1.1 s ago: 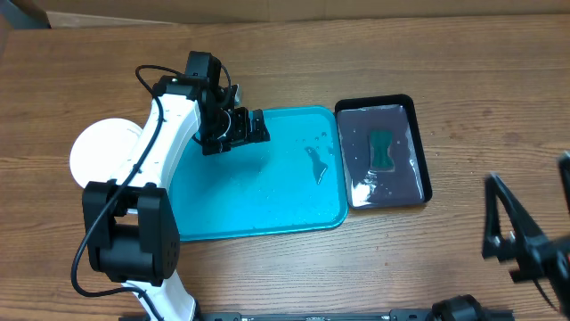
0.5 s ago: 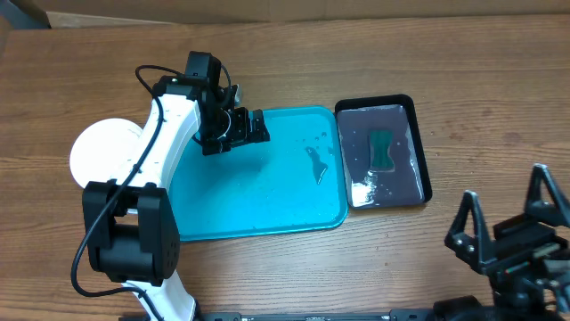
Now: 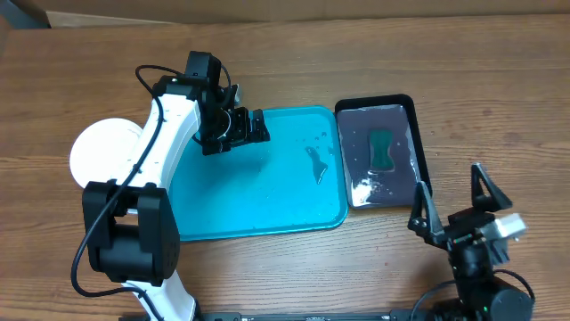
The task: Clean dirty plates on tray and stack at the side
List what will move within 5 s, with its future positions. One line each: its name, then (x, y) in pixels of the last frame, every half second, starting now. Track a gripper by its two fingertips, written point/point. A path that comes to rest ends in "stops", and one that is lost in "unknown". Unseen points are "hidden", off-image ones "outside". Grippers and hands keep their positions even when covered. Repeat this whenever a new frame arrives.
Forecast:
robot's left gripper: (231, 148)/(268, 137) (231, 148)/(268, 137) (231, 148)/(268, 137) (231, 148)/(268, 137) (231, 148)/(268, 137) (214, 119)/(258, 115) (157, 153)/(211, 155) (88, 182)/(161, 193) (130, 174)/(184, 175) (157, 188)/(202, 184) (157, 190)/(203, 187)
robot's right gripper: (421, 181)/(473, 165) (408, 182)/(454, 173) (403, 187)/(451, 177) stops

